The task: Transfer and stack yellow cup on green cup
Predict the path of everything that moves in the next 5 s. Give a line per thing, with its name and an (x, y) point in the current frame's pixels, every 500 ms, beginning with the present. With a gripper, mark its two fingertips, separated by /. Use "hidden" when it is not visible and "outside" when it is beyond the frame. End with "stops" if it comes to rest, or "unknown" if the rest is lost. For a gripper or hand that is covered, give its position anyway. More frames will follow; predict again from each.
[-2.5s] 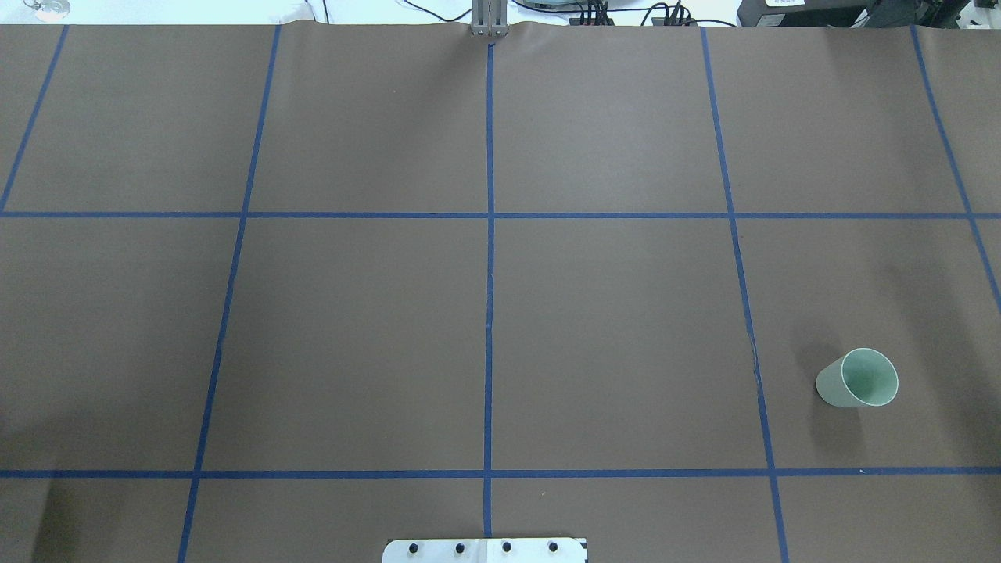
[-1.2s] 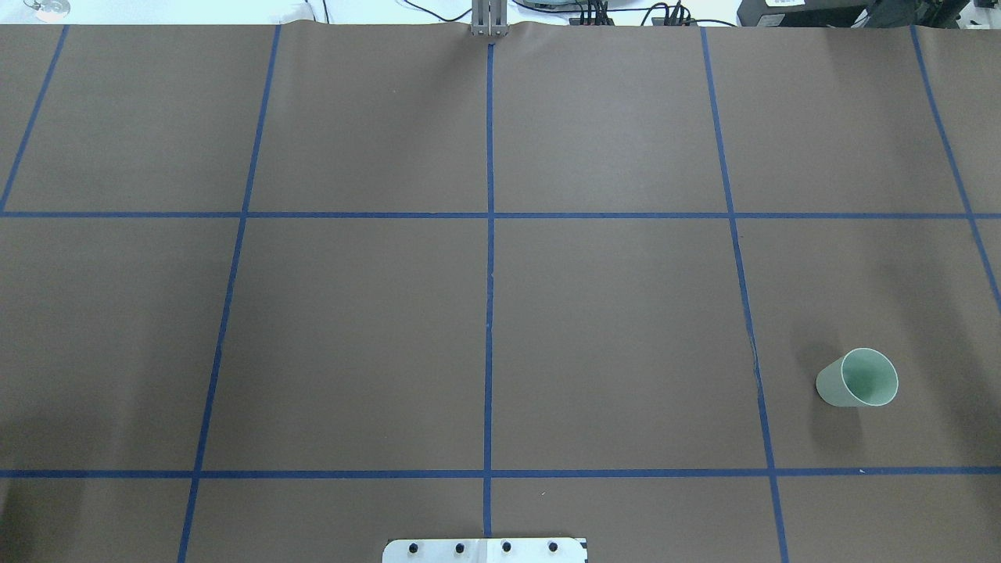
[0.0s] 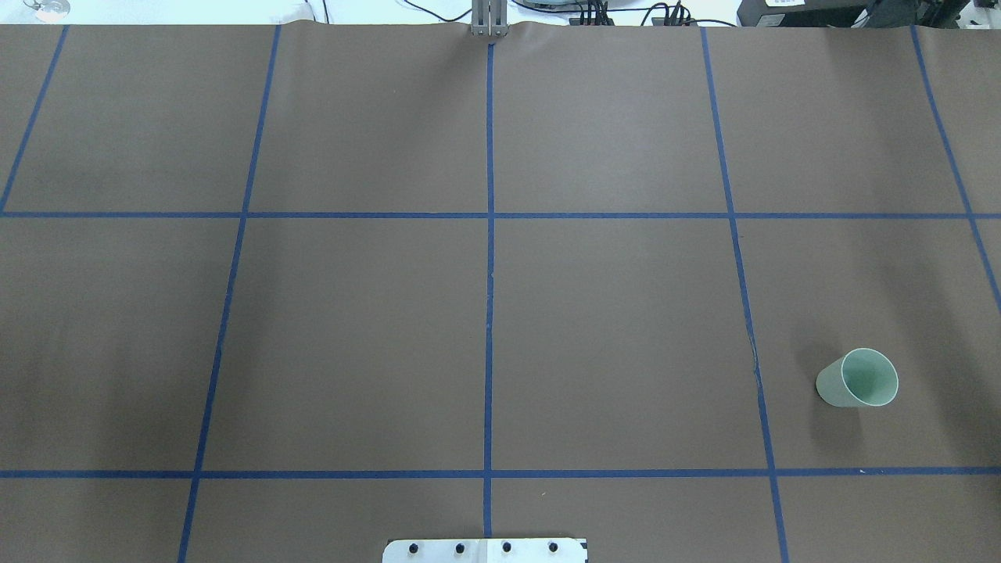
yellow cup: hidden hidden (32, 49) (149, 84) (249, 131) (323, 192) (345, 220) (367, 248) (386, 268) (405, 288) (423, 307)
robot's left gripper: outside outside (27, 48)/(74, 31) (160, 64)/(200, 65) (290, 132)/(316, 146) (348, 177)/(373, 194) (372, 189)/(397, 210) (387, 236)/(410, 266) (393, 269)/(416, 299) (416, 288)/(440, 322) (440, 289)/(465, 324)
robot's right gripper: outside outside outside (984, 197)/outside (909, 202)/(962, 193) (803, 203)/(855, 201) (683, 208)/(735, 209) (625, 211)/(676, 209) (615, 213)/(666, 212) (527, 240)/(584, 240) (480, 249)/(539, 248)

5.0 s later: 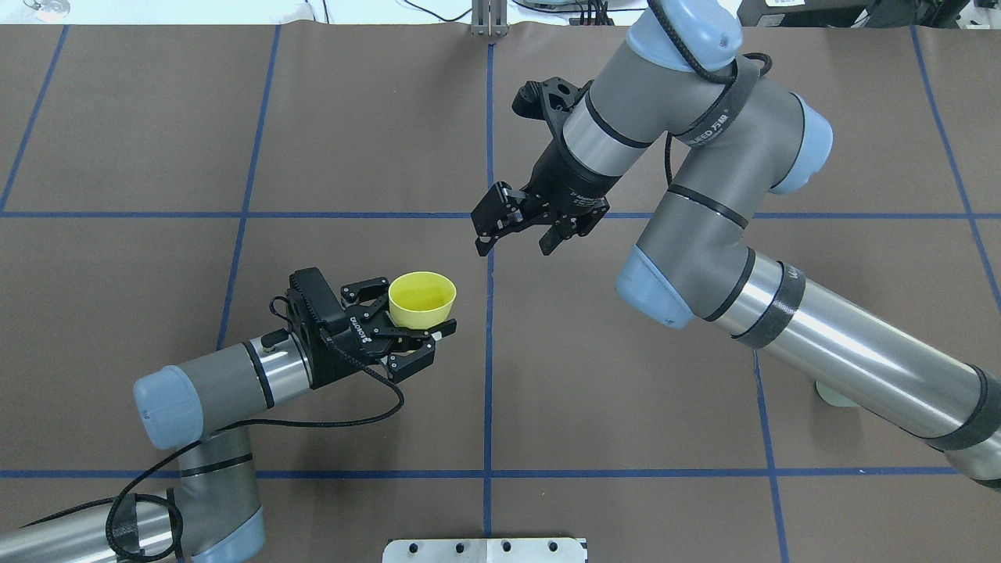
yellow cup: (422, 306) (432, 315) (441, 314) (443, 313) (447, 314) (448, 312) (450, 310) (453, 310) (454, 310) (455, 311) (485, 291)
robot's left gripper: (438, 288)/(463, 323) (449, 297)/(474, 332) (458, 295)/(483, 330) (459, 294)/(485, 329) (463, 293)/(490, 328) (465, 292)/(492, 327) (465, 292)/(492, 327) (466, 293)/(492, 327) (465, 291)/(493, 326) (456, 285)/(492, 331) (453, 284)/(490, 330)
robot's right gripper: (482, 250)/(541, 249) (461, 243)/(515, 243) (449, 265)/(503, 264) (444, 285)/(499, 283) (440, 308)/(493, 306) (454, 312)/(497, 310) (467, 316)/(488, 315) (476, 318)/(485, 317) (474, 318)/(482, 317) (477, 317)/(482, 316) (503, 294)/(506, 294)

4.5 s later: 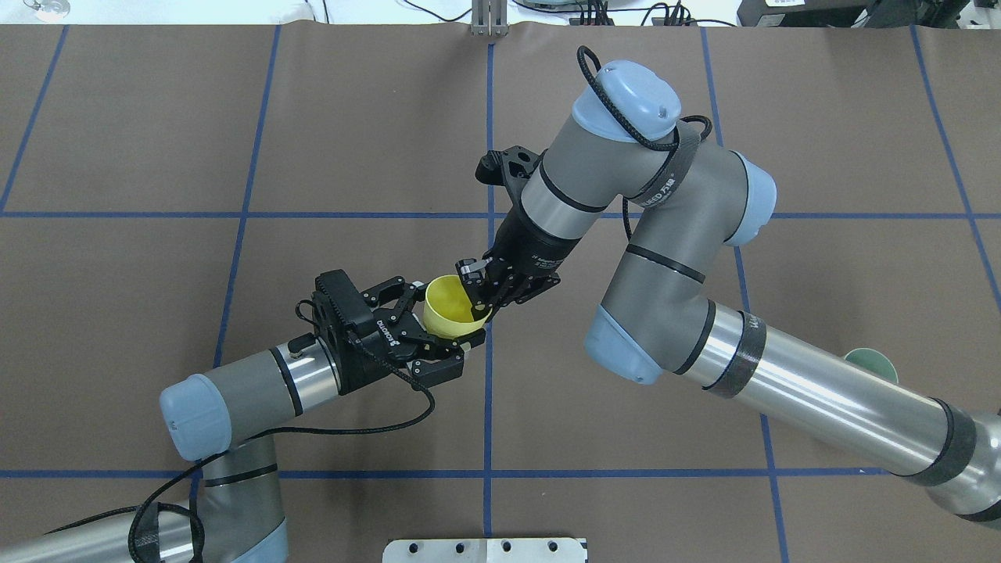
yellow cup: (455, 311) (488, 288) (548, 224) (645, 146) (769, 108) (846, 139) (867, 214) (887, 289) (896, 336) (894, 348) (891, 353)
robot's left gripper: (456, 285)/(492, 331) (453, 284)/(490, 330) (421, 281)/(460, 327) (325, 252)/(372, 295) (163, 180)/(217, 207) (41, 179)/(102, 203) outside/(26, 220) outside/(11, 221) stops
robot's right gripper: (478, 316)/(482, 316) (507, 289)/(510, 289) (564, 228)/(567, 228) (664, 144)/(667, 144) (794, 87)/(797, 87) (883, 141)/(886, 141) (917, 232)/(920, 232) (917, 297)/(920, 296) (917, 331)/(920, 331) (914, 343)/(917, 342) (909, 348)/(912, 347)

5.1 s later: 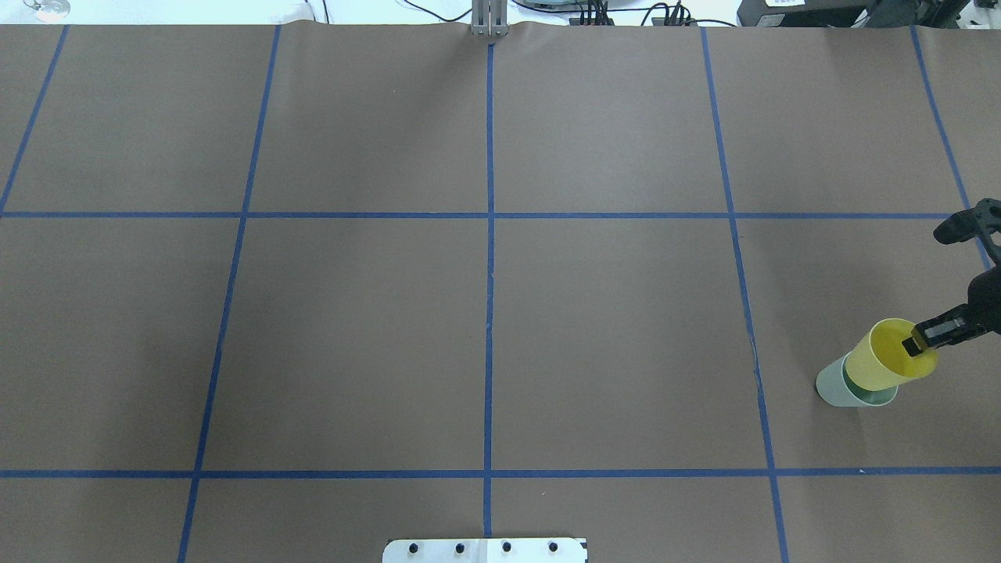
yellow cup: (890, 353) (885, 360) (866, 375) stops
robot's left gripper: outside/(6, 223) outside/(5, 221) outside/(1, 221) outside outside outside outside outside outside stops
robot's right gripper: (909, 348)/(911, 347) (908, 351)/(911, 350) (896, 353)/(918, 346) (911, 331)/(967, 315) (986, 291)/outside outside outside outside outside outside outside

